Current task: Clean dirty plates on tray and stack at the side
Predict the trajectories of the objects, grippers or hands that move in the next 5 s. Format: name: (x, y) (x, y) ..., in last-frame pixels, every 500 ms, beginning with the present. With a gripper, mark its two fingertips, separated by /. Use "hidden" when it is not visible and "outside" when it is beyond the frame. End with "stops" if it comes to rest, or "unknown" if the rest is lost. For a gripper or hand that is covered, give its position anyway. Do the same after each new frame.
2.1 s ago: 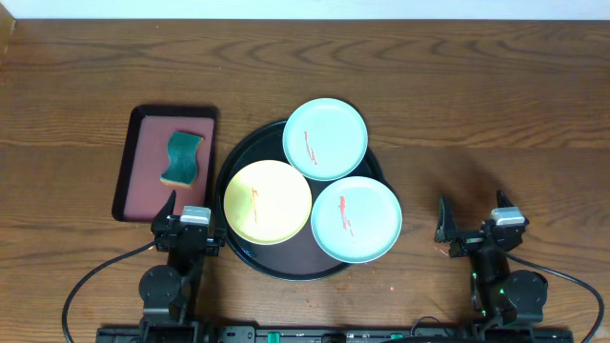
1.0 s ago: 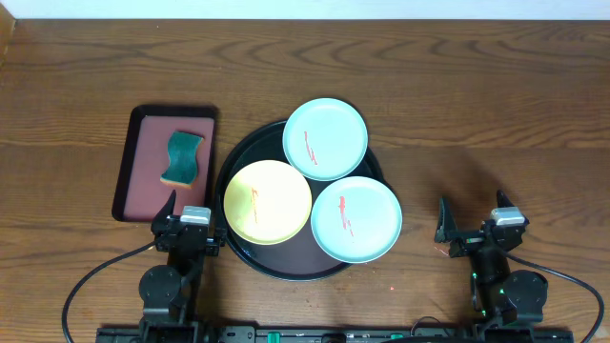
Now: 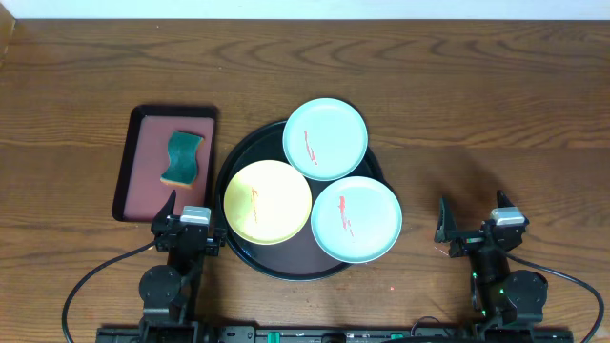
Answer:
left gripper: (173, 191)/(219, 193) (173, 191)/(219, 193) (173, 184)/(219, 189) (183, 166)/(224, 176) (201, 151)/(232, 169) (207, 146)/(232, 171) (187, 146)/(219, 161) (164, 155)/(198, 152) stops
right gripper: (442, 197)/(499, 191) (443, 196)/(500, 190) (442, 192)/(502, 181) (436, 174)/(495, 158) (422, 147)/(460, 135) (389, 139)/(400, 131) (325, 161)/(334, 149) (298, 191)/(305, 181) (293, 195)/(307, 194) stops

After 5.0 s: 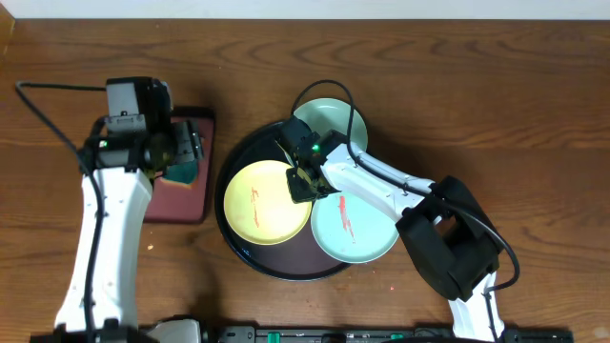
green sponge: (182, 158) (182, 158) (182, 159) (181, 159) (175, 154) (170, 151) (172, 155) (200, 168) (234, 189) (252, 205) (255, 205)
left gripper: (164, 155)/(198, 152) (164, 156)/(201, 154) (164, 161)/(197, 161) (169, 163)/(192, 164) (163, 158)/(186, 157) (159, 154)/(181, 153) (160, 158)/(183, 157) (189, 171)/(211, 169) (223, 191)/(246, 189) (242, 205)/(264, 206) (245, 205)/(267, 207)

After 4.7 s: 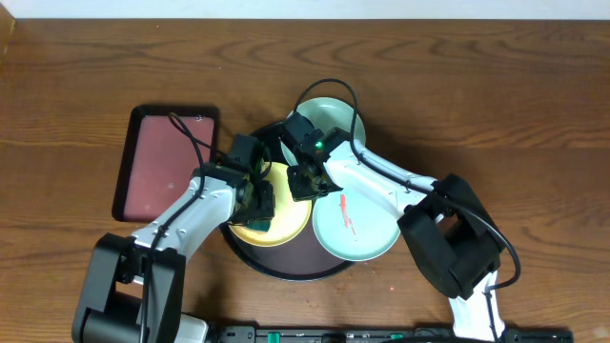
green sponge: (257, 210) (254, 202) (253, 202) (253, 203) (251, 208) (257, 211) (261, 209) (248, 203) (248, 205) (248, 207) (224, 179)
left gripper: (247, 210)/(270, 212) (243, 202)/(265, 204) (242, 202)/(264, 204) (242, 202)/(265, 204) (240, 207)/(263, 209) (246, 212)/(269, 208) (250, 212)/(272, 204) (237, 206)/(260, 202) (237, 207)/(260, 204) (237, 209)/(260, 205) (213, 181)/(236, 176)

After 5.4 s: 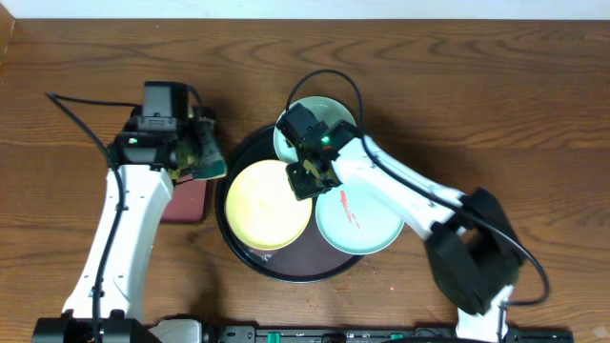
green sponge: (206, 156) (173, 158) (173, 158) (173, 158) (173, 158) (173, 158) (174, 158) (174, 158) (186, 159) (184, 160) (181, 160)
yellow plate: (269, 205) (282, 191) (284, 158) (283, 161) (301, 154) (408, 158) (447, 167) (440, 180) stops
left gripper: (194, 159)/(216, 153) (163, 161)/(185, 154) (163, 161)/(185, 154) (163, 161)/(185, 154) (163, 161)/(185, 154) (163, 161)/(185, 154) (163, 161)/(185, 154) (164, 161)/(186, 154) (175, 161)/(197, 156) (173, 161)/(196, 156) (170, 161)/(193, 156)
right gripper: (297, 193)/(306, 192) (307, 197)/(314, 197) (297, 183)/(304, 182) (295, 186)/(302, 185) (332, 152)/(339, 153) (441, 154)/(448, 157) (475, 158)/(482, 159) (457, 161)/(466, 161) (400, 184)/(412, 184) (388, 192)/(402, 192) (388, 196)/(400, 195)

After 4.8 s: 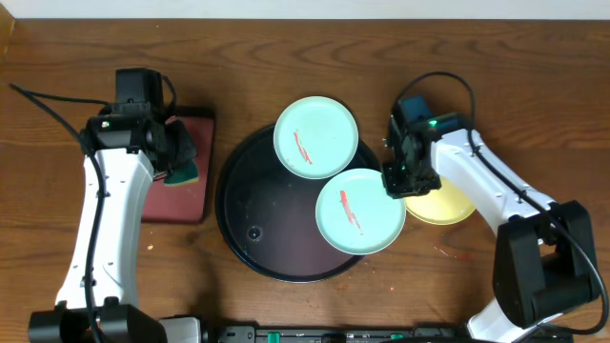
green sponge: (180, 160) (181, 160) (181, 158) (193, 158) (222, 167) (254, 189) (269, 211) (289, 223) (282, 222) (291, 219) (287, 218)
mint green plate: (360, 212) (356, 212) (313, 212) (297, 216) (296, 220) stops
left gripper: (170, 161)/(193, 156) (171, 161)/(193, 156) (171, 159)/(193, 154) (183, 159)/(206, 155) (212, 169)/(235, 165) (243, 191)/(265, 187) (258, 212)/(281, 212) (279, 219)/(299, 227) (272, 222)/(294, 224) (280, 217)/(300, 222) (276, 217)/(297, 222)
right gripper: (389, 193)/(403, 192) (387, 200)/(396, 199) (344, 202)/(353, 201) (327, 208)/(336, 207) stops

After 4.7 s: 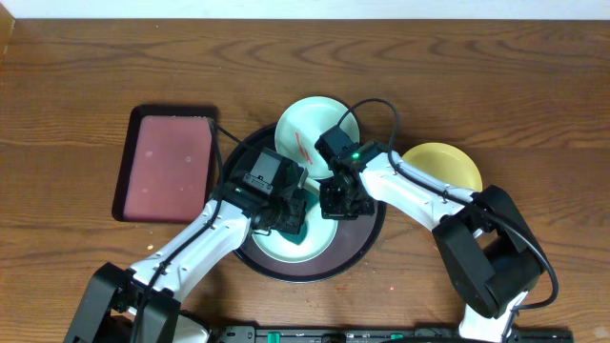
green sponge: (298, 217) (281, 219) (276, 212) (277, 199) (240, 184) (193, 171) stops
mint green plate: (294, 219) (293, 219) (293, 220) (294, 220) (294, 219) (298, 215) (317, 186) (346, 167) (396, 166) (446, 165) (459, 176)
left gripper: (288, 213)/(307, 222) (270, 219)/(292, 223) (266, 213)/(288, 216) (267, 198)/(288, 203) (229, 184)/(253, 185) (183, 172)/(206, 168) stops
right gripper: (325, 212)/(334, 212) (325, 212)/(334, 212) (325, 212)/(334, 212) (325, 212)/(334, 212) (325, 212)/(334, 211) (329, 209)/(337, 208) (338, 197)/(346, 196) (362, 188)/(369, 188) (415, 185)/(423, 185) (468, 181)/(476, 183) (484, 187)/(492, 190)

